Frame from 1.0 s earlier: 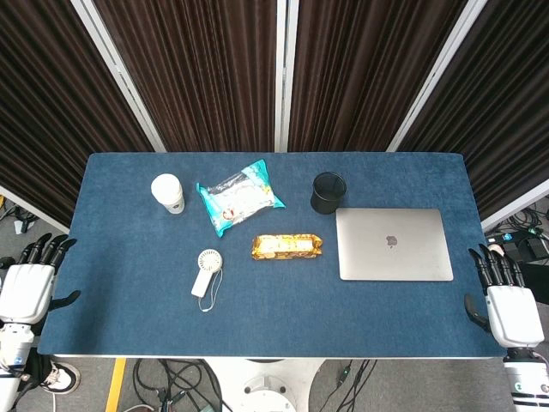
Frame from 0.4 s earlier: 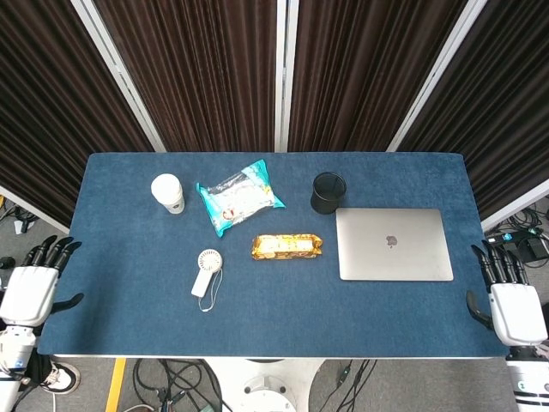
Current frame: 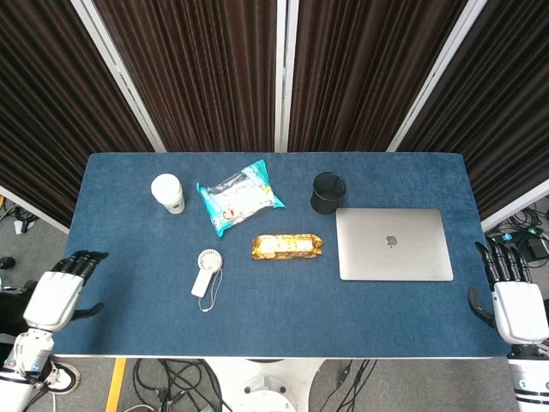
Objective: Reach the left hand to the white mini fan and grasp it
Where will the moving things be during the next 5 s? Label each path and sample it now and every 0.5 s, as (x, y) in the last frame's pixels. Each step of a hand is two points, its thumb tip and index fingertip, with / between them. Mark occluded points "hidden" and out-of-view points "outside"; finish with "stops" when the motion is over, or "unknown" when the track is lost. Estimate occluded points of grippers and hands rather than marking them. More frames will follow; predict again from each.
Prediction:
left robot hand: (103, 305)/(107, 254) (136, 305)/(154, 274) (160, 305)/(179, 276) (174, 304)/(192, 278) (184, 301)/(203, 276) (185, 298)/(203, 274) (185, 296)/(202, 272) (187, 297)/(204, 273) (187, 297)/(204, 274) (187, 297)/(203, 275) (168, 274)/(181, 247)

